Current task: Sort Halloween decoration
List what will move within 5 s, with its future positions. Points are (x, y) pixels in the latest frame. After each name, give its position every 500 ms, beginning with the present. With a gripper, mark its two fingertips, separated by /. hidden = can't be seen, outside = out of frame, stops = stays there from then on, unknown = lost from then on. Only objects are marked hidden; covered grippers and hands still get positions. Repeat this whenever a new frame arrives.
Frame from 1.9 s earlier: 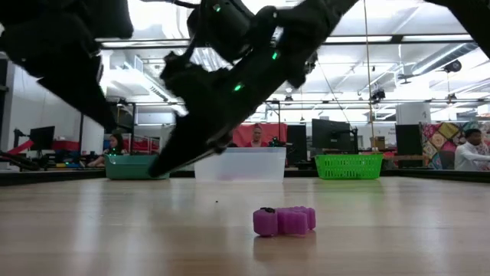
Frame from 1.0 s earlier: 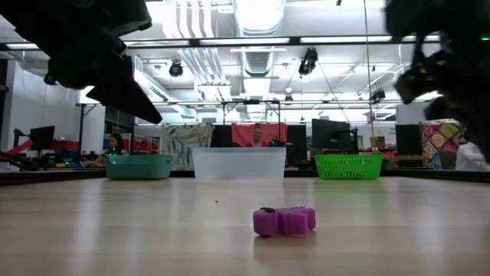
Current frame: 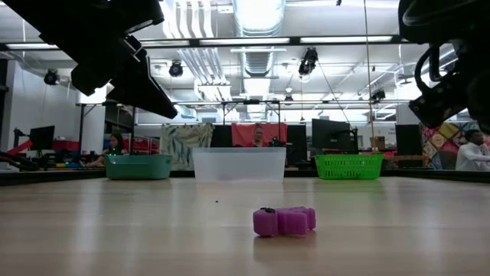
black toy spider: hidden hidden hidden hidden hidden hidden (488, 195) (195, 190) (172, 190) (152, 189) (156, 189)
robot's left gripper: (174, 112)/(174, 114) (182, 108)/(183, 110) (186, 108)/(187, 109) (193, 115)/(195, 117) (195, 113)/(196, 115) (197, 112)/(198, 114) (197, 113)/(198, 115) (202, 111)/(204, 113) (155, 117)/(152, 120) (137, 160)/(134, 162) (146, 184)/(145, 188)
robot's right gripper: outside outside outside outside (458, 197)/(455, 195) (486, 150)/(485, 150) outside (354, 108)/(354, 108) (264, 70)/(264, 70) (206, 124)/(206, 124) (184, 158)/(185, 158)

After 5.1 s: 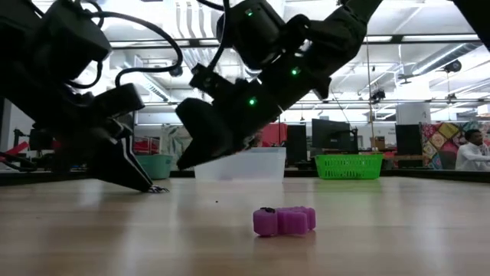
robot's left gripper: (147, 189)/(145, 193) (147, 172)/(146, 174) (154, 185)/(152, 188) (151, 194)/(150, 197) (153, 188)/(152, 191) (157, 175)/(156, 178) (145, 139)/(143, 140) (144, 145)/(142, 146) (151, 174)/(149, 177) (149, 187)/(147, 190) (150, 186)/(148, 190)
robot's right gripper: (181, 163)/(182, 163) (166, 170)/(171, 170) (165, 170)/(174, 170) (167, 189)/(181, 187) (171, 199)/(176, 197) (169, 198)/(170, 197) (168, 184)/(168, 184) (175, 158)/(175, 158) (179, 164)/(179, 164) (168, 171)/(175, 170) (159, 199)/(170, 195)

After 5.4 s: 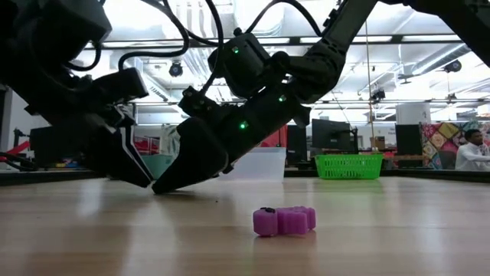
black toy spider: (165, 189) (165, 189) (165, 189) (165, 189) (165, 189) (166, 189) (166, 187) (191, 176) (232, 158) (265, 143) hidden
robot's left gripper: (149, 181)/(147, 184) (144, 145)/(142, 146) (158, 86)/(158, 84) (159, 77)/(161, 77) (165, 100)/(167, 101) (182, 83)/(184, 84) (183, 79)/(185, 80) (182, 80)/(184, 81) (179, 84)/(181, 85) stops
robot's right gripper: (160, 198)/(170, 195) (161, 196)/(169, 193) (156, 187)/(165, 186) (161, 157)/(169, 159) (161, 180)/(171, 179) (163, 189)/(170, 186) (166, 189)/(168, 188) (169, 183)/(171, 182) (202, 170)/(203, 170) (279, 134)/(278, 134) (315, 113)/(316, 113)

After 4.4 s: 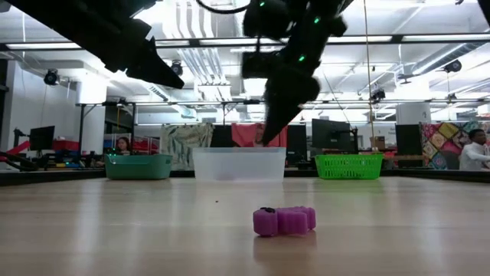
robot's left gripper: (179, 84)/(181, 85) (180, 84)/(183, 85) (182, 88)/(184, 89) (181, 89)/(184, 89) (181, 95)/(185, 92) (185, 90)/(190, 86) (185, 89)/(190, 86) (199, 98)/(203, 93) (203, 79)/(206, 71) (213, 41)/(215, 28) (212, 32)/(214, 19)
robot's right gripper: (262, 144)/(262, 144) (313, 111)/(313, 111) (327, 144)/(329, 143) (328, 152)/(332, 151) (328, 152)/(333, 151) (335, 152)/(336, 152) (332, 138)/(334, 138) (317, 84)/(317, 86) (340, 54)/(336, 58) (333, 98)/(326, 102) (315, 146)/(306, 146)

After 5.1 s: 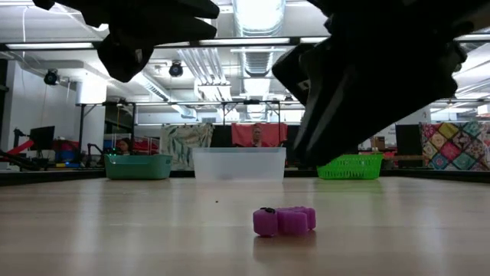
purple skeleton toy: (284, 221) (284, 225) (259, 217) (253, 215) (243, 191) (236, 103) (247, 128) (244, 156) (228, 177) stops
robot's left gripper: (212, 31)/(214, 17) (212, 30)/(214, 16) (211, 29)/(213, 15) (211, 30)/(213, 16) (209, 21)/(210, 7) outside (129, 12)/(128, 7) (130, 20)/(129, 14) (143, 26)/(143, 26) (138, 57)/(138, 57) (126, 65)/(126, 65)
robot's right gripper: (309, 156)/(301, 156) (303, 200)/(292, 196) (292, 142)/(274, 145) (267, 211)/(256, 203) (254, 210)/(253, 209) (235, 95)/(235, 95) (257, 133)/(257, 133) (251, 126)/(257, 129) (242, 98)/(243, 101) (285, 89)/(284, 92) (330, 80)/(327, 83)

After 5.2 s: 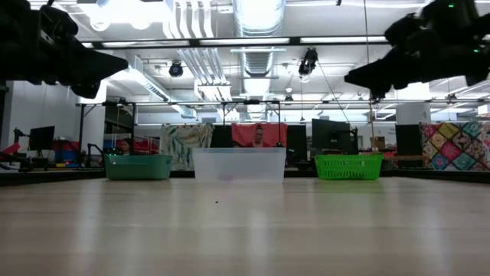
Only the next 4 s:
robot's left gripper: (127, 65)/(127, 65) (131, 79)/(131, 79) (133, 85)/(133, 85) (133, 90)/(133, 90) (134, 97)/(134, 97) (134, 102)/(134, 102) stops
robot's right gripper: (346, 75)/(342, 78) (368, 88)/(365, 91) (368, 89)/(365, 94) (378, 83)/(375, 88) stops

